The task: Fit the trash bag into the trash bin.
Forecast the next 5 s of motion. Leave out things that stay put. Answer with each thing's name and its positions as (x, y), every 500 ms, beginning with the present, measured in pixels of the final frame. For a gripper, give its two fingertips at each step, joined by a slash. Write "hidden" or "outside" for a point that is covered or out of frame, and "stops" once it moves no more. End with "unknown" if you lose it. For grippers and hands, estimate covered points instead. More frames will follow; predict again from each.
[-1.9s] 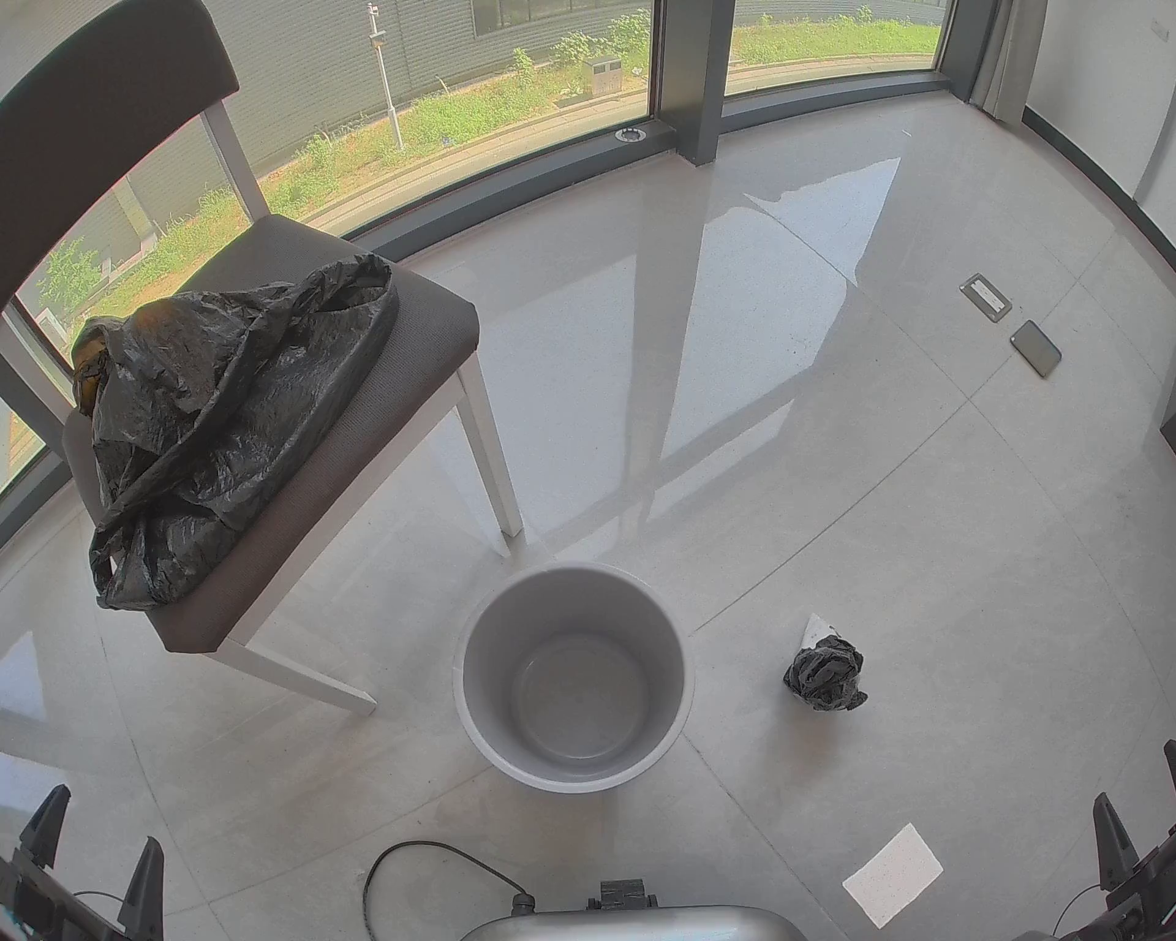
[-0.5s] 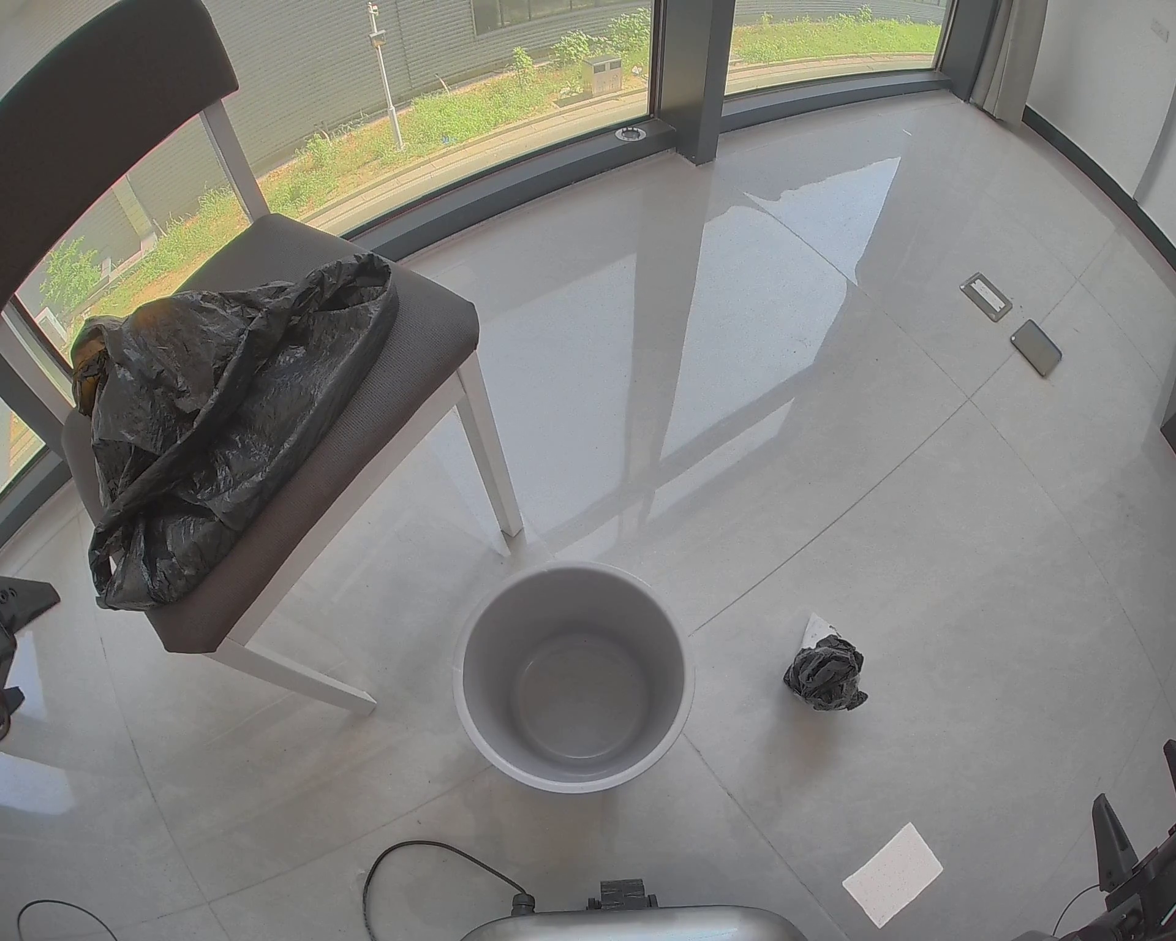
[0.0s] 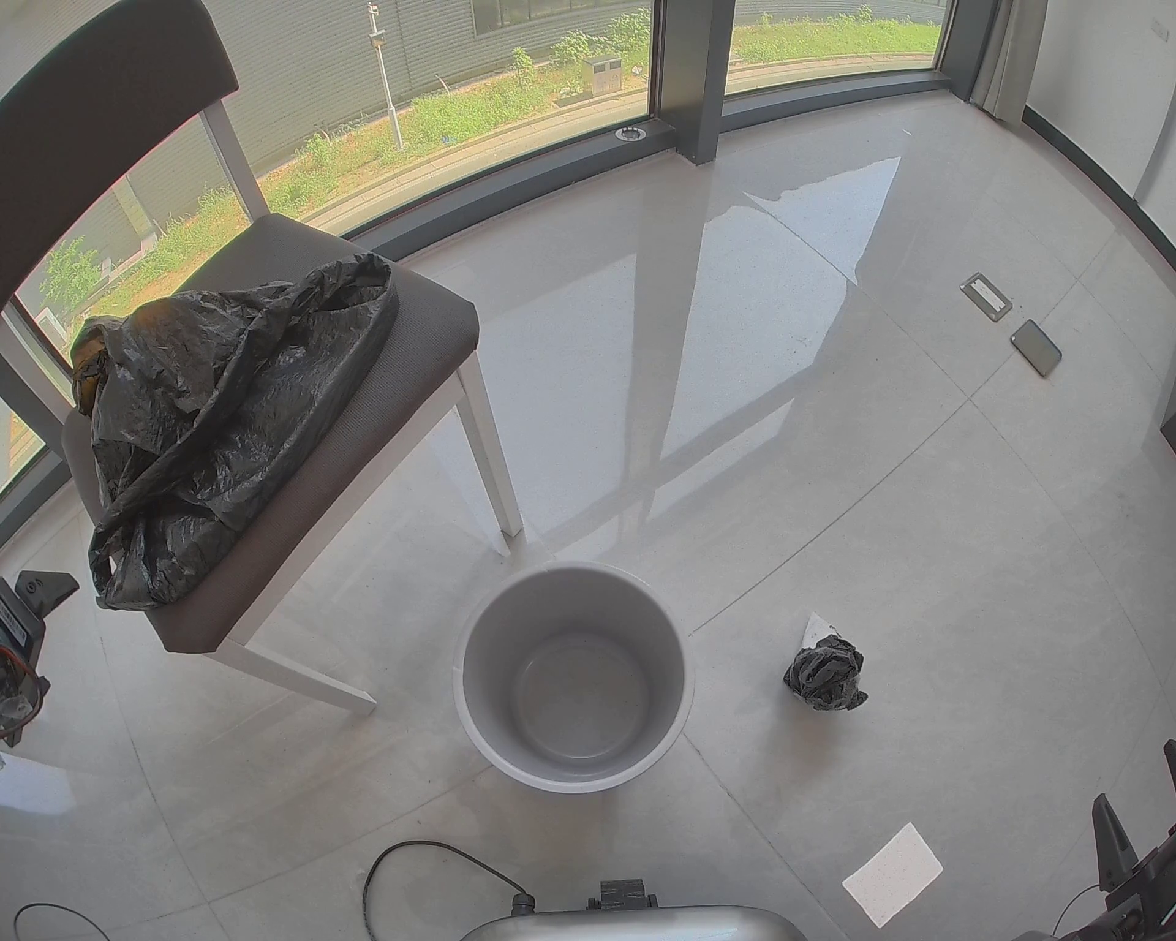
black trash bag: (217, 408) (217, 408) (217, 408) (217, 408) (216, 408) (218, 404) (232, 381) (253, 356) (360, 361) (462, 455) (492, 363)
robot's left gripper: (46, 680)/(77, 589) (43, 634)/(71, 542) (77, 638)/(110, 548) (92, 627)/(125, 540) (113, 624)/(148, 545) (131, 589)/(133, 585) (130, 520)/(133, 517) (150, 414)/(154, 412) (265, 307)/(271, 304) (371, 261)/(379, 256) (443, 158)/(453, 152)
robot's right gripper: (1103, 795)/(1166, 747) (1103, 795)/(1166, 746) (1103, 795)/(1167, 746) (1104, 794)/(1168, 746) (1103, 794)/(1168, 746) (1103, 794)/(1167, 746) (1095, 804)/(1164, 746) (1142, 733)/outside (1099, 689)/(1151, 658) (1028, 642)/(1088, 619) (906, 629)/(976, 593)

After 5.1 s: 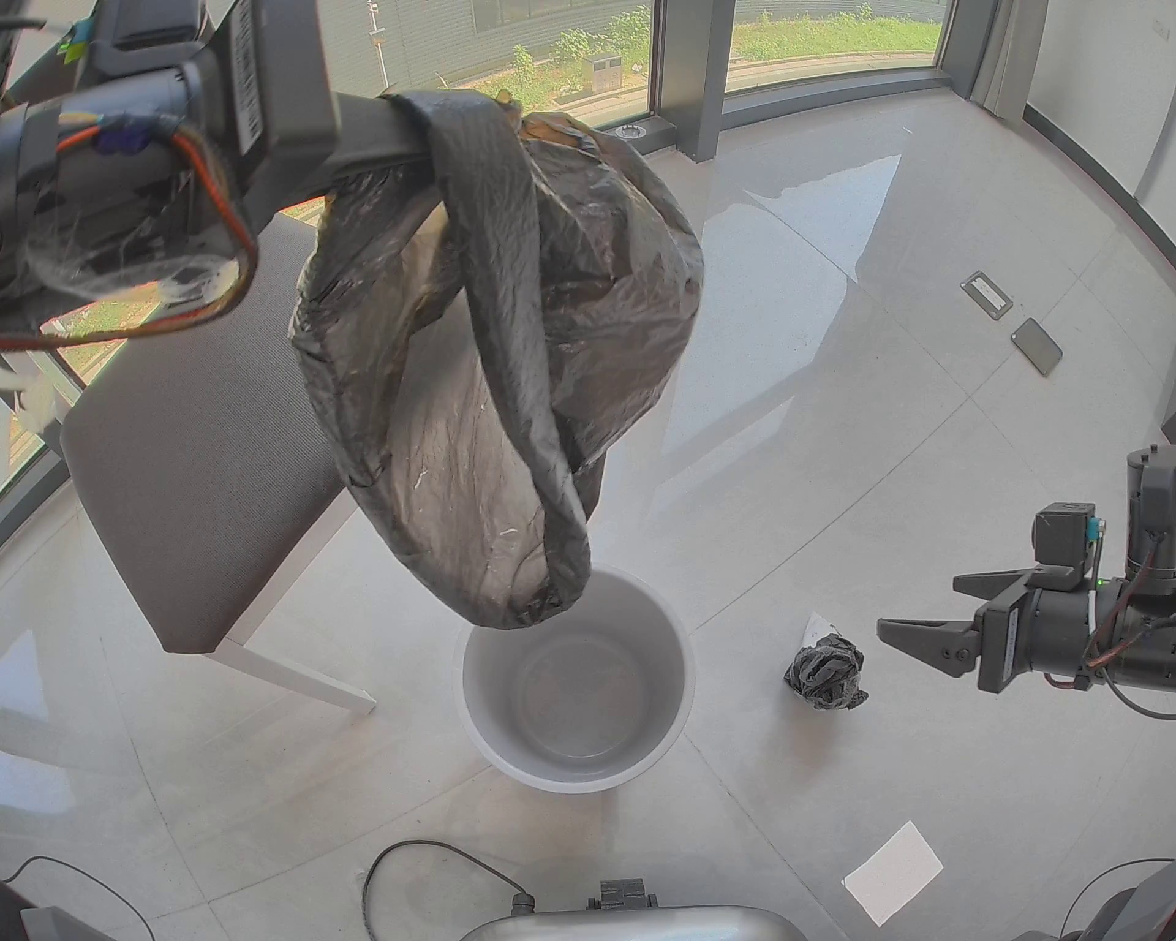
black trash bag: (494, 335) (542, 294) (565, 273) (587, 251) (610, 230) (620, 238) (624, 298) (599, 534) (573, 678) (601, 715) (609, 702)
robot's left gripper: (454, 146)/(463, 140) (524, 34)/(534, 28) (577, 3)/outside outside outside outside outside (510, 471)/(521, 473) (459, 651)/(468, 653) (482, 670)/(491, 672) (535, 680)/(543, 682)
robot's right gripper: (884, 626)/(956, 587) (774, 579)/(864, 537) (680, 526)/(783, 490) (642, 531)/(748, 496) (606, 493)/(714, 464) (621, 475)/(679, 462) (673, 551)/(678, 549) (720, 719)/(724, 716) (715, 797)/(720, 793) (749, 826)/(754, 823) (760, 819)/(764, 816)

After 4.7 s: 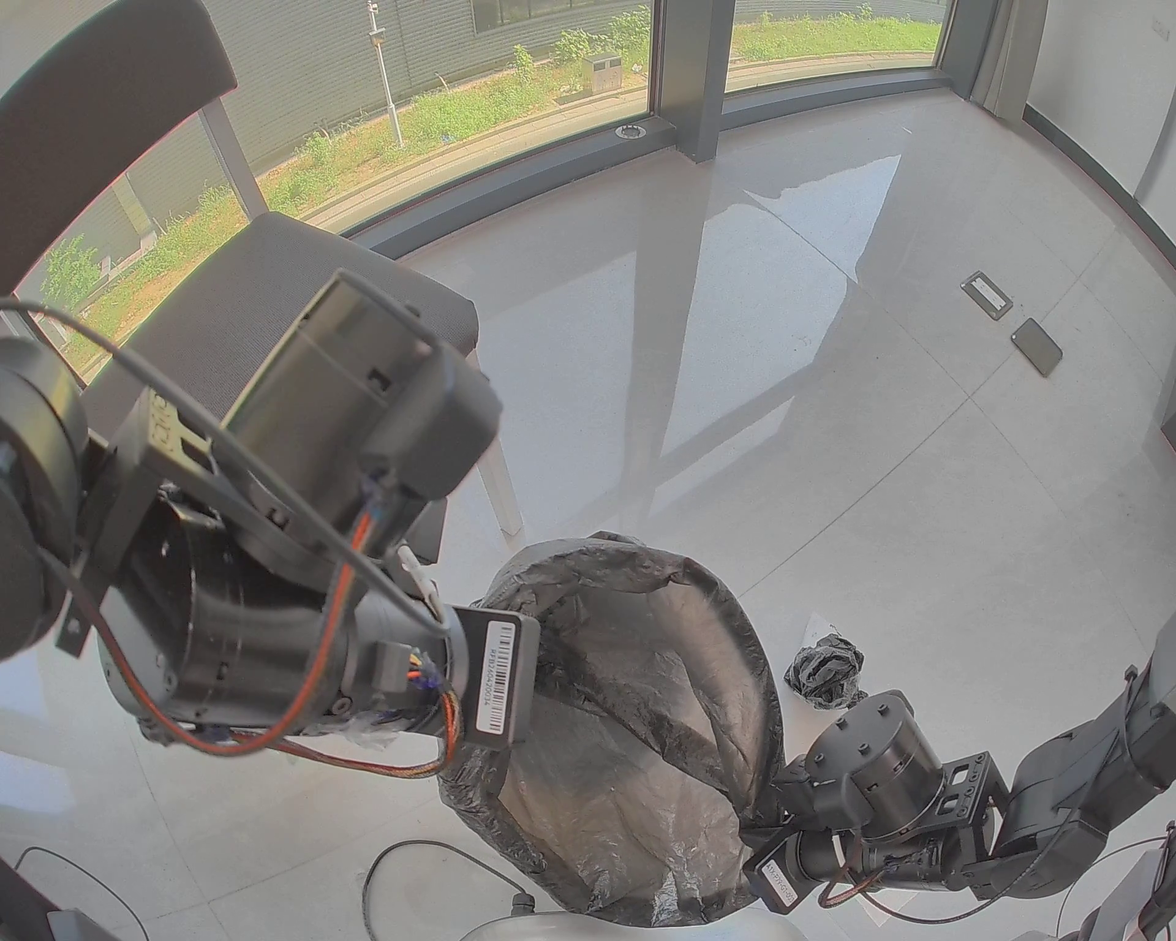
black trash bag: (612, 730) (607, 684) (600, 647) (585, 645) (571, 644) (606, 642) (602, 624) (602, 625) (597, 639) (576, 662) (562, 673)
robot's left gripper: (496, 679)/(505, 680) (542, 654)/(549, 655) (444, 633)/(451, 633) (461, 627)/(467, 627) (427, 654)/(433, 654) (519, 608)/(525, 607) (495, 620)/(500, 619) (464, 611)/(469, 609) (479, 617)/(485, 615) (451, 658)/(457, 656) (407, 695)/(412, 693)
robot's right gripper: (747, 834)/(751, 830) (779, 784)/(783, 782) (727, 671)/(731, 669) (729, 659)/(733, 657) (680, 651)/(684, 649) (709, 670)/(713, 668) (714, 611)/(718, 610) (700, 619)/(705, 618) (696, 631)/(761, 614) (653, 600)/(745, 563) (552, 705)/(648, 644)

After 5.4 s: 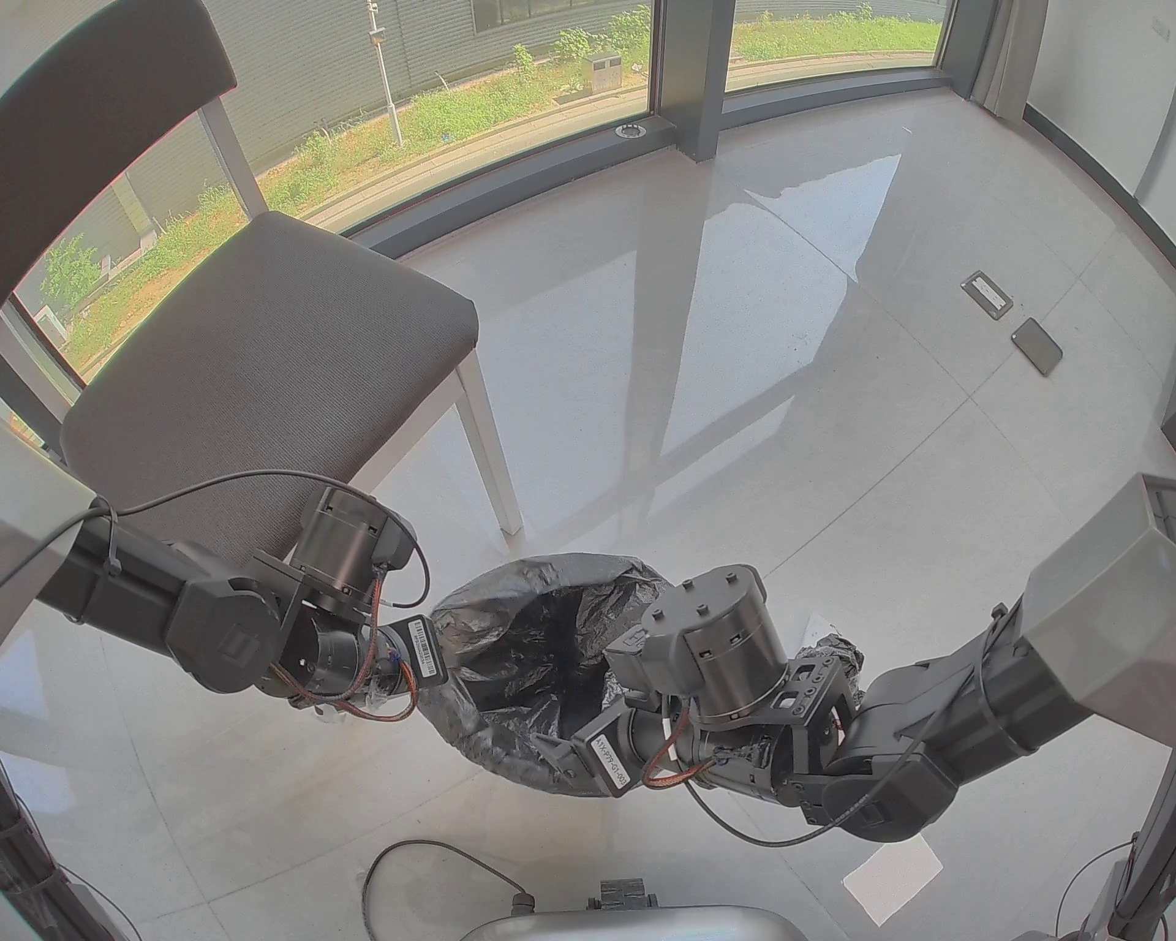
robot's left gripper: (382, 687)/(453, 667) (343, 666)/(438, 637) (344, 656)/(443, 629) (341, 648)/(441, 620) (334, 637)/(434, 606) (330, 625)/(431, 591) (330, 620)/(430, 585) (330, 620)/(429, 584) (327, 617)/(426, 581) (325, 617)/(425, 580) (346, 623)/(450, 591)
robot's right gripper: (540, 737)/(634, 670) (514, 789)/(603, 715) (461, 744)/(553, 681) (466, 720)/(567, 691) (462, 634)/(564, 634) (454, 641)/(551, 643) (449, 638)/(530, 643) (485, 656)/(490, 656) (456, 634)/(461, 634) (481, 613)/(485, 613) (581, 625)/(585, 624)

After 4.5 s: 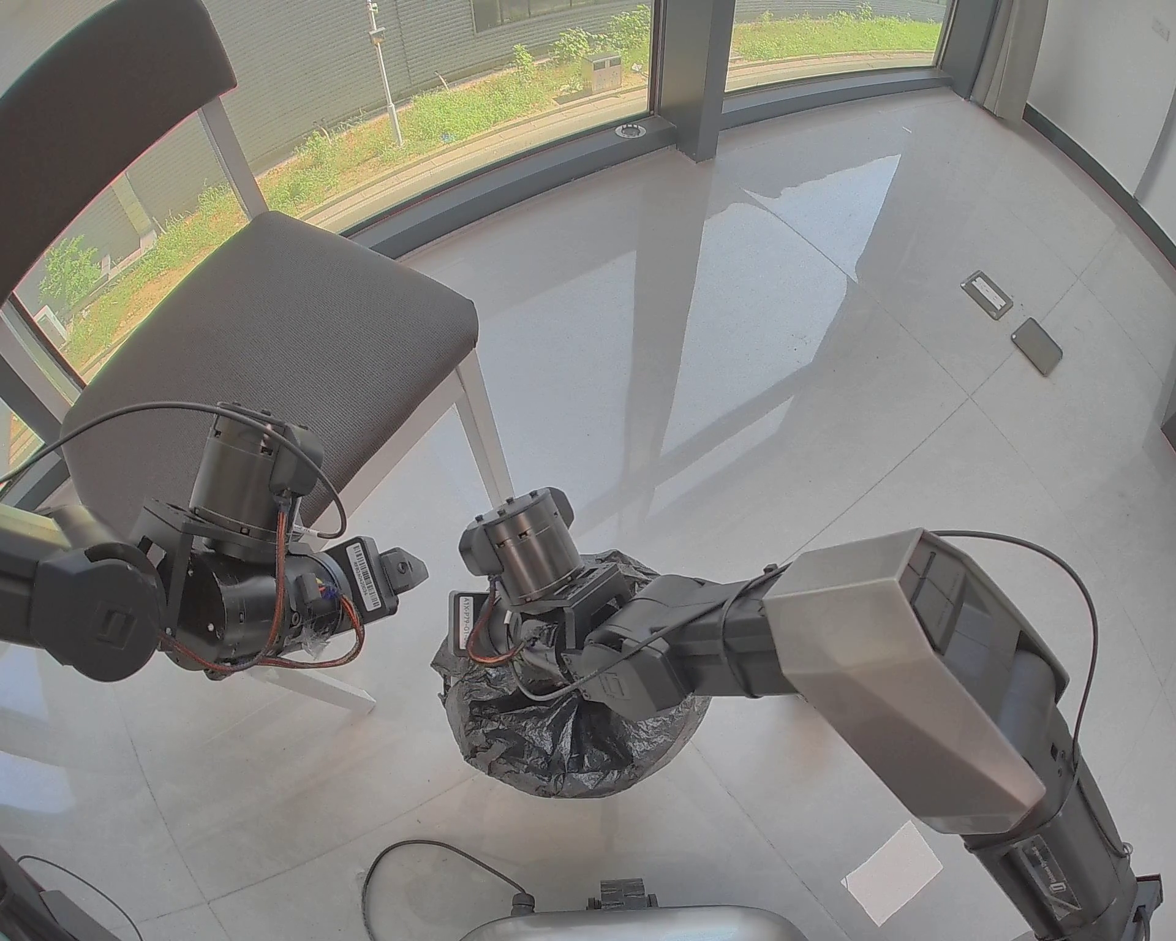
robot's left gripper: (325, 617)/(425, 580) (346, 623)/(450, 591) (360, 631)/(468, 603) (360, 629)/(467, 599) (358, 630)/(465, 599) (357, 630)/(464, 600) (365, 636)/(474, 608) (389, 665)/(505, 650) (386, 668)/(504, 656) (382, 672)/(499, 661) (366, 669)/(479, 655)
robot's right gripper: (481, 613)/(485, 613) (581, 625)/(585, 624) (576, 627)/(581, 626) (592, 642)/(596, 640) (618, 607)/(622, 605) (591, 586)/(595, 585) (553, 580)/(638, 575) (688, 576)/(785, 561) (809, 625)/(889, 601) (809, 668)/(882, 646) (802, 665)/(868, 645)

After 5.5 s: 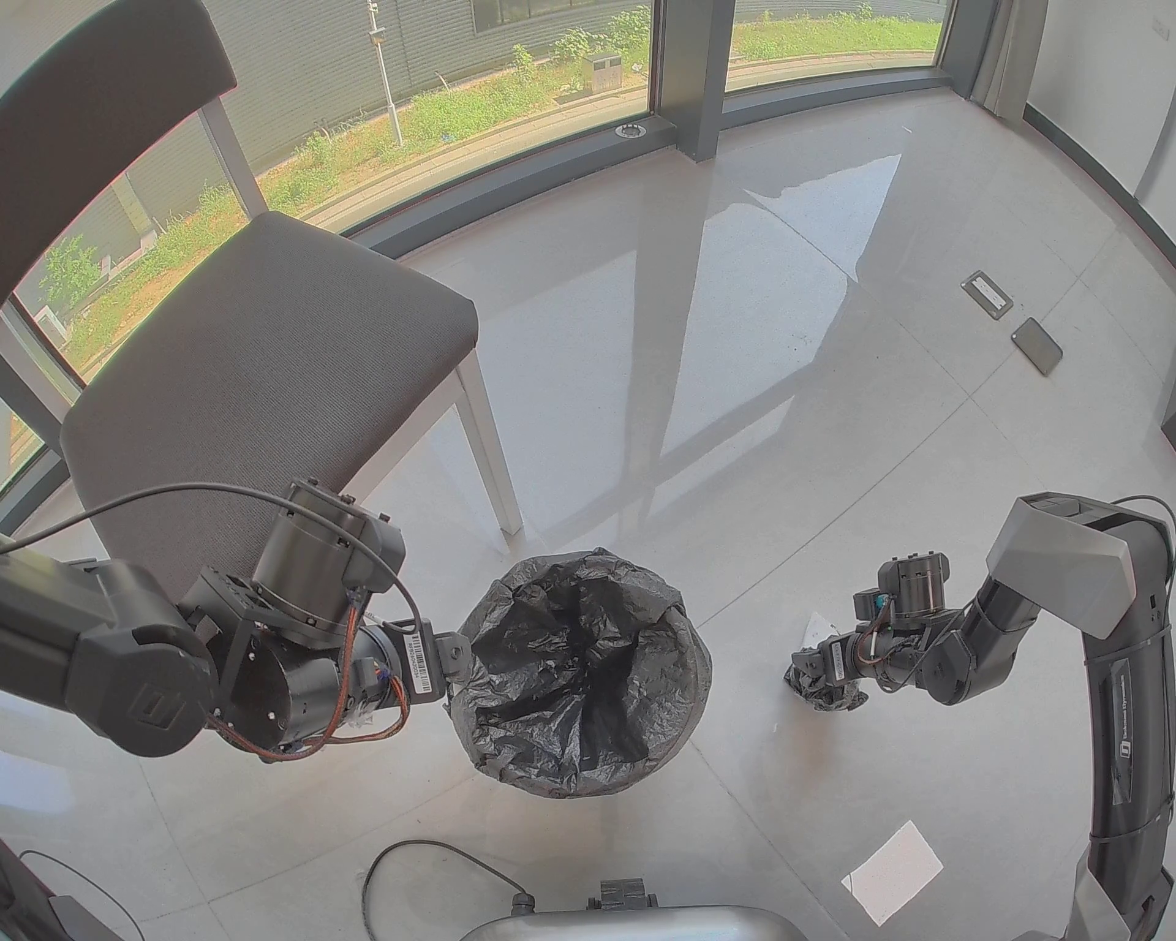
crumpled black and white trash wad: (825, 667) (829, 667) (833, 667) (856, 627) (820, 595) (739, 614) (659, 648) (594, 676) (586, 682) (576, 698) (573, 704)
robot's left gripper: (354, 668)/(466, 654) (353, 668)/(465, 653) (351, 669)/(462, 654) (350, 661)/(463, 648) (376, 606)/(489, 591) (376, 577)/(486, 589) (350, 567)/(459, 581) (338, 559)/(445, 570) (333, 551)/(439, 560) (330, 551)/(435, 559) (338, 537)/(444, 548)
robot's right gripper: (797, 657)/(861, 638) (801, 665)/(855, 649) (832, 664)/(835, 663) (867, 614)/(870, 612) (835, 579)/(839, 576) (756, 560)/(760, 557) (631, 602)/(635, 598) (594, 672)/(599, 668) (588, 679)/(592, 676) (537, 691)/(618, 630) (574, 654)/(661, 600)

